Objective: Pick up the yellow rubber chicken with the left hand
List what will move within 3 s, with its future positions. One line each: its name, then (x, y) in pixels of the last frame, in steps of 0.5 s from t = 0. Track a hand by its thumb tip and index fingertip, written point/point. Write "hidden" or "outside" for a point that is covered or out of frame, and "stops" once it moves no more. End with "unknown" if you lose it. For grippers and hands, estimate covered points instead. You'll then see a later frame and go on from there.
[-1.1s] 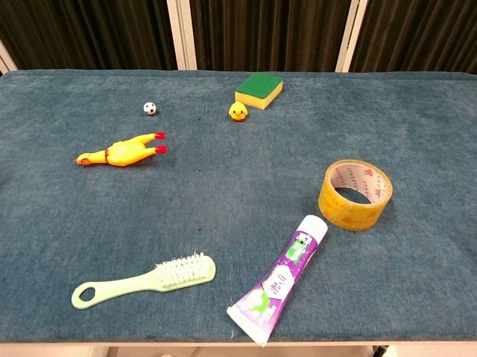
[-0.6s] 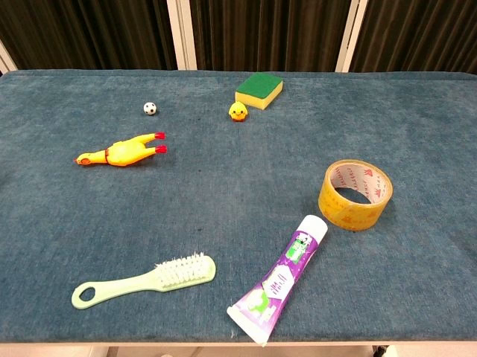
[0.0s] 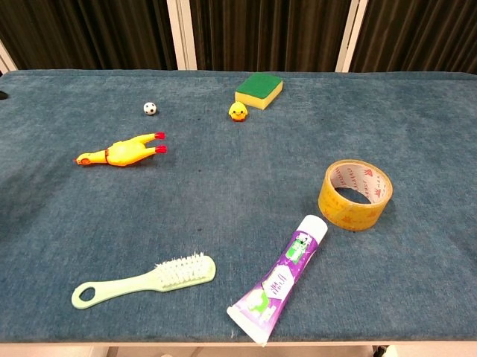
yellow rubber chicken: (124, 152) (124, 152) (124, 152) (126, 151) (124, 149) (109, 151) (91, 130)
left robot hand: (0, 159)/(7, 96) (76, 164)/(98, 103) (107, 166)/(122, 124) (126, 165)/(138, 137) (138, 163)/(146, 145) (138, 160)/(139, 149) (126, 141)/(121, 132)

